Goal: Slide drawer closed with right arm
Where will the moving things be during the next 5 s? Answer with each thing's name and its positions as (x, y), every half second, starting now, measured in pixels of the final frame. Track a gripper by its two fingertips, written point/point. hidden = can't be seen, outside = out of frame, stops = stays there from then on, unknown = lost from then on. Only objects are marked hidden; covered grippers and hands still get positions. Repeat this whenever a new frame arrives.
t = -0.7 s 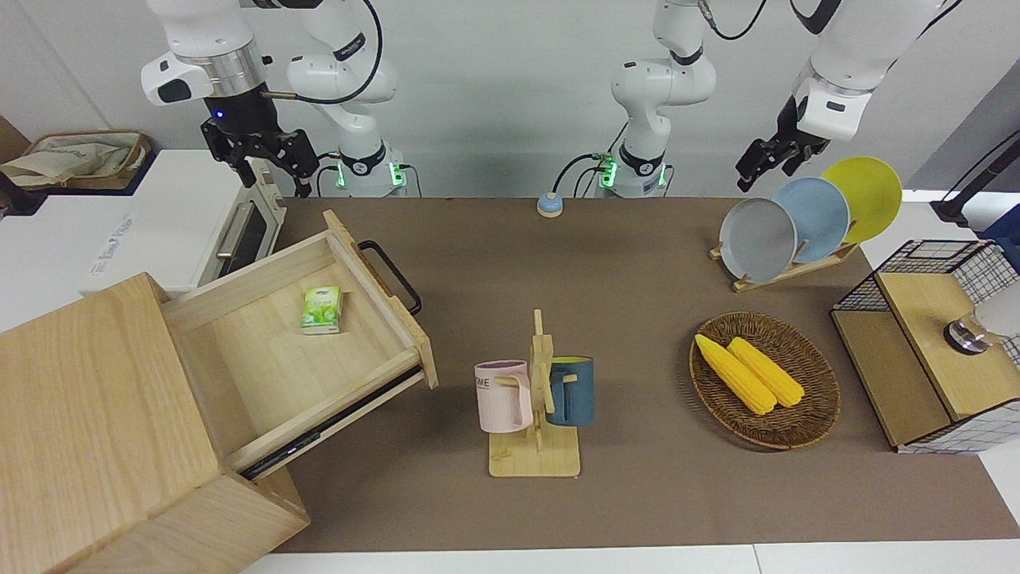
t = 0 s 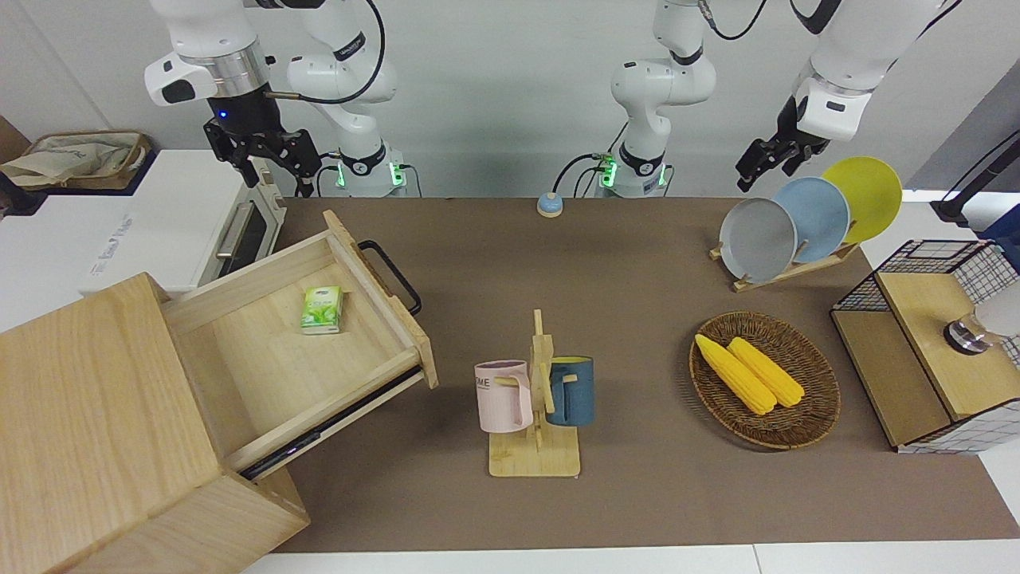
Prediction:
wooden drawer with black handle: (293, 346) (293, 346) (293, 346) (293, 346) (293, 346) (293, 346) (293, 346) (293, 346) (292, 347) (277, 355) (240, 376)
small green box: (322, 309) (322, 309) (322, 309) (322, 309) (322, 309) (322, 309) (322, 309) (322, 309) (320, 311) (304, 319) (264, 339)
robot's right gripper: (257, 184)/(306, 193) (282, 189)/(295, 192) (317, 184)/(317, 184) (369, 180)/(369, 181) (412, 213)/(413, 214) (426, 237)/(427, 237) (430, 266)/(430, 266) (426, 290)/(426, 290) (410, 298)/(410, 299) (391, 304)/(391, 305) (343, 313)/(343, 314)

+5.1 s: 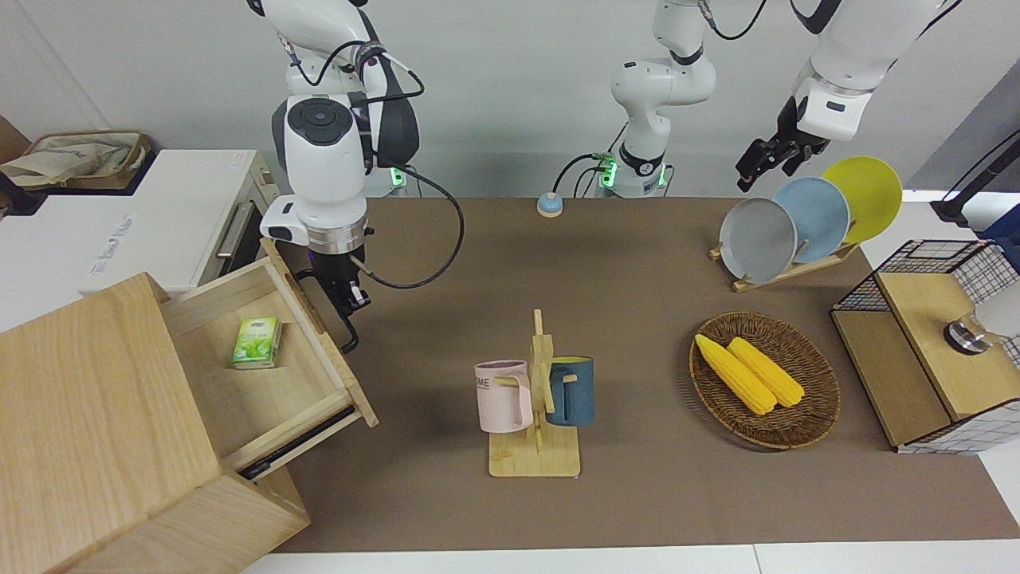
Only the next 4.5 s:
wooden drawer with black handle: (233, 379) (177, 409) (153, 423) (128, 437) stops
small green box: (257, 343) (198, 373) hidden hidden hidden hidden hidden hidden hidden hidden
robot's right gripper: (338, 314)/(338, 315) (295, 330)/(295, 330) (254, 342)/(254, 342) (234, 347)/(235, 348) (237, 348)/(238, 348) (281, 332)/(282, 334) (296, 296)/(325, 313) (282, 249)/(333, 260) (257, 201)/(312, 207) (256, 189)/(311, 194)

